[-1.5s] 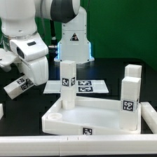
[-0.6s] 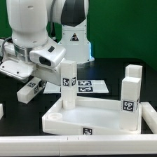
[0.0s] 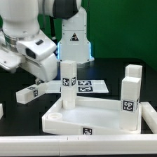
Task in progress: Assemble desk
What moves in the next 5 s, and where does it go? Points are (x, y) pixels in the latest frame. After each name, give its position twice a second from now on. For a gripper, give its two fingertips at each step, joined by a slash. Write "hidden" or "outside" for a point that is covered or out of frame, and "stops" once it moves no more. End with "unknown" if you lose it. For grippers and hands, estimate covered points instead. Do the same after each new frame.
gripper: (34, 82)/(19, 73) (24, 81)/(18, 68) (12, 86)/(20, 71) (10, 85)/(27, 74) (8, 86)/(32, 82) (11, 86)/(35, 86) (10, 81)/(32, 82) (14, 81)/(35, 84) (16, 81)/(36, 86) (9, 84)/(29, 90) (16, 86)/(22, 88)

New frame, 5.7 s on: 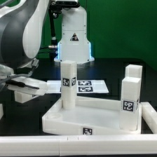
white square desk leg: (31, 92) (31, 92) (31, 92) (31, 92) (30, 91) (25, 84) (25, 80) (27, 80) (32, 80) (39, 79) (47, 80)
gripper: (21, 83)/(21, 83) (12, 78)/(22, 83) (9, 81)/(26, 88) (12, 88)/(28, 96) (15, 89)/(26, 94) (12, 79)/(20, 83) (11, 76)/(20, 79) (18, 64)/(28, 66) (30, 48)/(42, 49) (32, 53)/(45, 53) (40, 58)/(53, 59)

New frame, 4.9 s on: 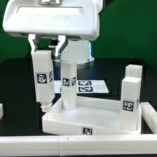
white square desk leg: (44, 79) (53, 85) (55, 86) (54, 87) (52, 89) (52, 91) (54, 92) (55, 92) (56, 93) stops
gripper: (39, 57)/(52, 58) (50, 65)/(63, 66) (50, 62)/(63, 62) (48, 66)/(60, 67) (47, 67)/(60, 68) (46, 70)/(59, 71) (50, 73)/(63, 74) (51, 72)/(64, 74) (44, 68)/(71, 70) (41, 69)/(70, 71) (44, 74)/(73, 77)

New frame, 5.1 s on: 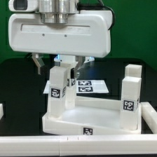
white square desk leg: (57, 93) (61, 95) (64, 97) (67, 98) (68, 98) (67, 98) (66, 98) (57, 100) (59, 100) (61, 101) (62, 102)
white desk top with attached legs: (94, 113) (92, 111) (90, 110) (89, 109) (89, 109) (89, 109) (90, 109) (85, 111) (84, 110) stops
gripper: (46, 75)/(70, 77) (54, 75)/(64, 77) (57, 77)/(59, 80) (59, 77)/(68, 82) (54, 80)/(79, 83) (51, 83)/(83, 83) (60, 83)/(74, 84) (54, 84)/(61, 87) (58, 84)/(59, 87) (61, 85)/(60, 87) (55, 84)/(73, 88)

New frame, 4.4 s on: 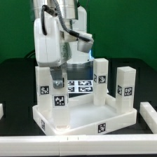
white square desk leg: (60, 101) (62, 102) (62, 103) (62, 103) (62, 103) (64, 103) (67, 104) (67, 104) (66, 104) (62, 103) (65, 104)
white desk top with attached legs: (84, 111) (84, 111) (84, 111) (84, 111) (84, 111) (85, 110) (85, 110) (85, 110) (85, 111) (85, 111) (89, 111)
gripper: (61, 84)/(59, 87) (57, 84)/(73, 88) (50, 83)/(82, 85) (58, 84)/(75, 86) (55, 84)/(60, 87) (58, 84)/(61, 87) (60, 84)/(84, 89) (52, 87)/(86, 86) (56, 87)/(77, 87) (56, 85)/(65, 88) (63, 86)/(65, 89)

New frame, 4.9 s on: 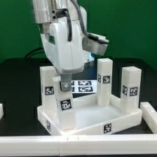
white square desk leg: (65, 104) (65, 104) (66, 104) (65, 104) (62, 103) (65, 104) (70, 105) (70, 105) (70, 105) (69, 105) (68, 105)
white desk top with attached legs: (89, 111) (89, 111) (89, 111) (89, 112) (89, 112) (92, 112) (97, 113) stops
gripper: (63, 86)/(66, 89) (54, 85)/(74, 90) (49, 89)/(77, 92) (48, 87)/(77, 86) (53, 86)/(66, 87) (64, 85)/(66, 89) (61, 84)/(67, 91) (58, 90)/(82, 94) (51, 86)/(85, 83) (60, 87)/(77, 86) (65, 86)/(78, 87)

